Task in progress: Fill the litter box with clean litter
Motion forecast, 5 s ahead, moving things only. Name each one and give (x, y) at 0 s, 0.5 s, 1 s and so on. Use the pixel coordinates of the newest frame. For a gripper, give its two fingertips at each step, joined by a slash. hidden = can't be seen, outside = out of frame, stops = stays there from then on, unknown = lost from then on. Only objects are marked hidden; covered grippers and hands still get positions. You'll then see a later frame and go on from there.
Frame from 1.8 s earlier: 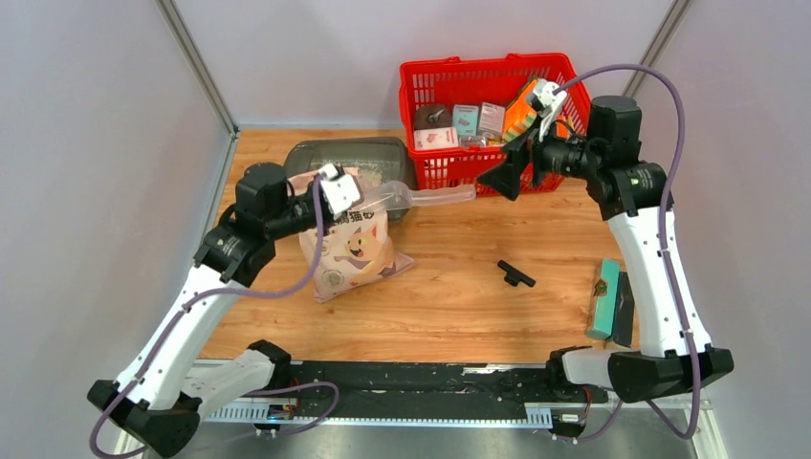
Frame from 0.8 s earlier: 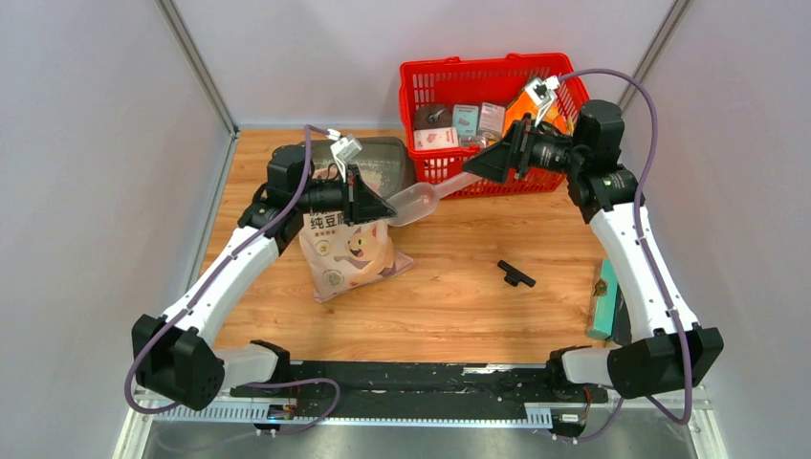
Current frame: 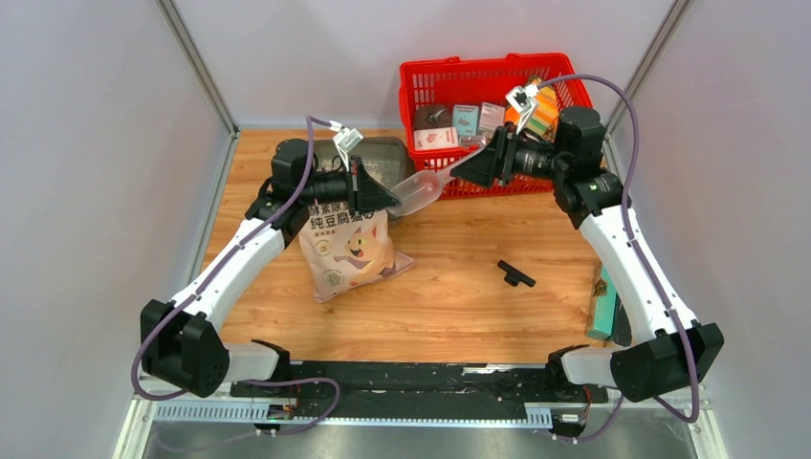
clear plastic scoop: (435, 183) (435, 181) (433, 180) (463, 170) (462, 175) (449, 170) (415, 175) hidden hidden hidden hidden
pink cat litter bag: (343, 235) (343, 235) (343, 235) (343, 235) (343, 235) (344, 236) (346, 245) (348, 251) (348, 252) (348, 251) (346, 245)
robot's left gripper: (400, 201)/(400, 201) (401, 200)/(401, 200) (400, 198)/(400, 199) (345, 147)/(360, 168) (321, 168)/(331, 190) (327, 190)/(327, 190) (319, 214)/(319, 214) (323, 215)/(323, 215) (331, 215)/(331, 215) (331, 209)/(331, 209) (331, 200)/(331, 200)
robot's right gripper: (451, 171)/(459, 165) (451, 169)/(458, 164) (450, 166)/(453, 164) (473, 159)/(477, 155) (475, 173)/(480, 169) (459, 156)/(464, 152) (409, 162)/(414, 158) (401, 193)/(405, 186) (387, 191)/(394, 187) (379, 213)/(387, 209) (372, 217)/(380, 214)

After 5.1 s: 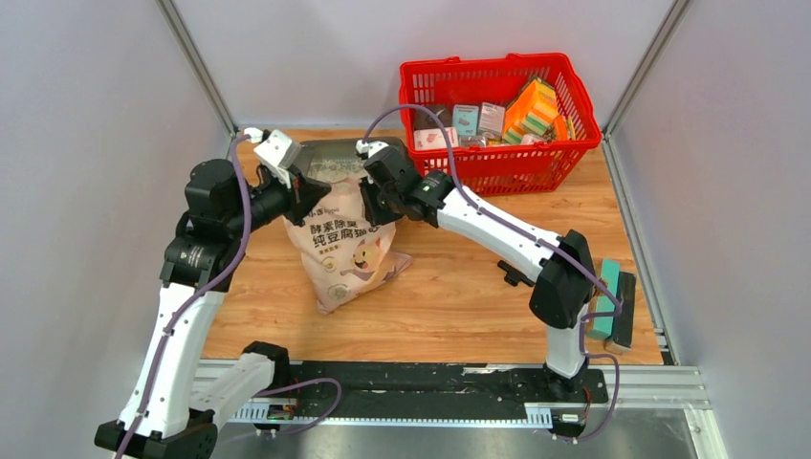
clear plastic scoop: hidden hidden hidden hidden hidden hidden (399, 202) (401, 196) (412, 166) (419, 166) (393, 175)
pink cat litter bag: (346, 243) (350, 241) (347, 242) (345, 241) (345, 242) (348, 248) (358, 255) (358, 255) (347, 257) (339, 260) (337, 261)
robot's left gripper: (331, 186)/(331, 186) (307, 171)/(327, 190) (316, 191)/(334, 212) (308, 177)/(328, 201) (322, 183)/(336, 205) (333, 211)/(333, 211) (329, 233)/(329, 233) (327, 231)/(327, 231) (315, 235)/(315, 235) stops
robot's right gripper: (369, 219)/(376, 216) (382, 207)/(388, 207) (382, 197)/(385, 199) (381, 197)/(385, 199) (384, 198)/(388, 200) (393, 196)/(397, 198) (412, 185)/(415, 190) (415, 181)/(417, 186) (424, 147)/(428, 146) (417, 165)/(423, 163) (402, 162)/(405, 157)

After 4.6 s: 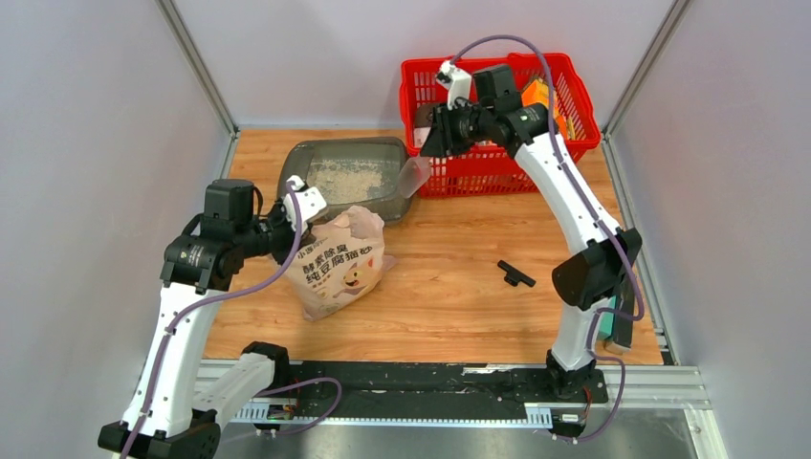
clear plastic scoop: (421, 166) (389, 179) (378, 202) hidden hidden hidden hidden (377, 212) (376, 203) stops
red shopping basket: (498, 124) (498, 124) (498, 124) (498, 124) (498, 124) (498, 124) (499, 124) (513, 123) (522, 122) stops
robot's left gripper: (316, 238)/(316, 238) (317, 235)/(317, 235) (319, 236)/(319, 236) (327, 231)/(327, 231) (328, 228)/(328, 228) (333, 230)/(333, 230) (333, 220)/(333, 220) (326, 230)/(326, 230) (321, 227)/(321, 227) (318, 227)/(318, 227) (314, 230)/(314, 230)
robot's right gripper: (421, 154)/(427, 152) (397, 168)/(400, 163) (374, 198)/(378, 193) (367, 219)/(372, 214) (364, 222)/(369, 218) (362, 222)/(366, 221) (375, 221)/(379, 224) (381, 200)/(384, 204) (383, 191)/(386, 195) (388, 174)/(391, 177) (389, 178)/(392, 182)

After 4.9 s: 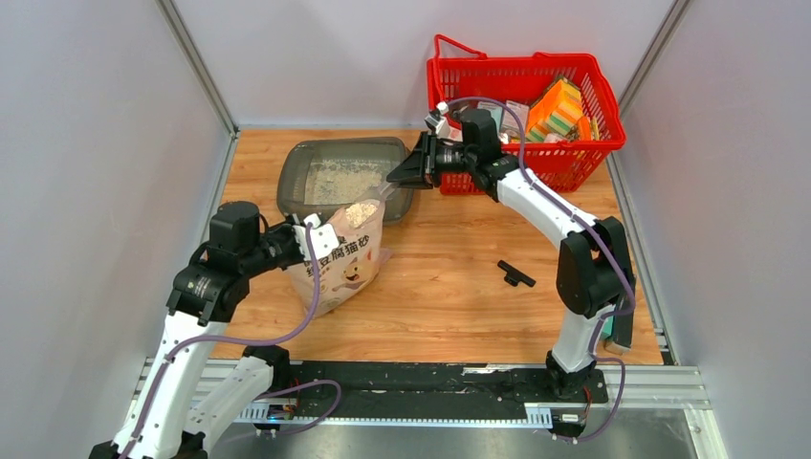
clear plastic scoop: (378, 198) (369, 203) (363, 206) (363, 204) (366, 201) (369, 196) (372, 189) (377, 179) (378, 149) (378, 132) (383, 131)
robot's right gripper: (389, 177)/(392, 180) (382, 182)/(384, 185) (369, 189)/(371, 192) (371, 183)/(374, 186) (376, 181)/(379, 184) (380, 176)/(383, 179) (381, 171)/(384, 173) (390, 160)/(393, 163) (399, 133)/(402, 137) (393, 117)/(397, 119) (392, 127)/(397, 124)

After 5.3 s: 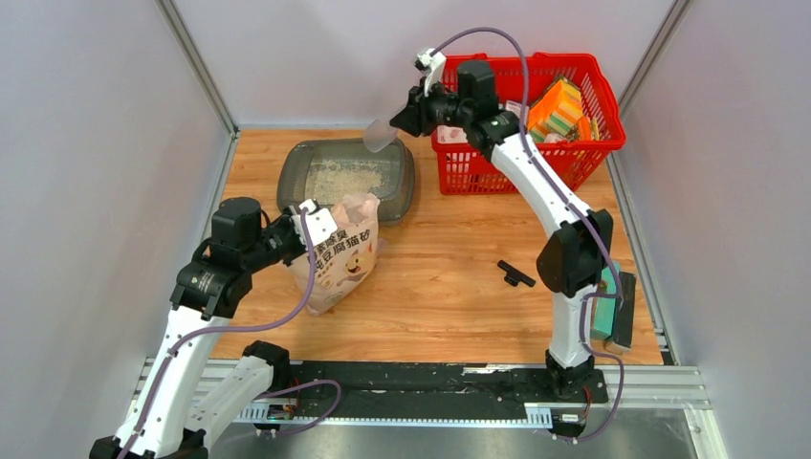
clear plastic scoop: (387, 129) (384, 157) (379, 192) (379, 212) hidden hidden hidden hidden hidden (390, 195) (393, 192)
pink cat litter bag: (337, 254) (339, 256) (341, 260) (349, 259) (356, 256) (357, 255) (357, 254) (355, 253) (353, 252) stops
robot's left gripper: (317, 227)/(317, 227) (316, 230)/(316, 230) (317, 234)/(317, 234) (329, 235)/(329, 235) (337, 226)/(337, 226) (341, 220)/(341, 220) (345, 215)/(345, 215) (344, 215)/(344, 215) (339, 214)/(339, 214) (332, 218)/(332, 218) (329, 222)/(329, 222)
robot's right gripper: (392, 121)/(397, 117) (397, 149)/(398, 143) (381, 182)/(383, 177) (379, 204)/(384, 200) (385, 206)/(390, 203) (377, 218)/(382, 215) (375, 214)/(380, 211) (378, 207)/(384, 208) (386, 183)/(390, 186) (398, 179)/(401, 182) (403, 175)/(405, 178)

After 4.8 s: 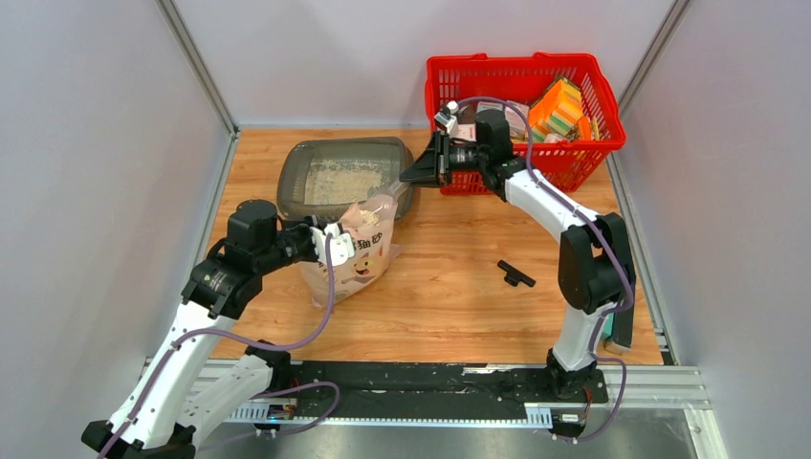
clear plastic scoop: (390, 194) (397, 189) (400, 179) (400, 166) (392, 138) (394, 130) (396, 133) (394, 147) (392, 162) (394, 169) (395, 175)
robot's left gripper: (329, 222)/(329, 222) (329, 222)/(329, 222) (327, 223)/(327, 223) (326, 224)/(326, 224) (326, 224)/(326, 224) (326, 224)/(326, 224) (328, 226)/(328, 226) (315, 161)/(332, 183) (351, 156)/(364, 180) (376, 171)/(378, 173) (380, 171)/(380, 171)
robot's right gripper: (401, 177)/(403, 180) (410, 171)/(411, 175) (417, 166)/(418, 170) (419, 148)/(419, 152) (408, 120)/(410, 123) (409, 111)/(412, 112) (389, 137)/(393, 132) (413, 126)/(415, 120) (410, 149)/(410, 146) (403, 160)/(404, 157) (405, 163)/(407, 158)

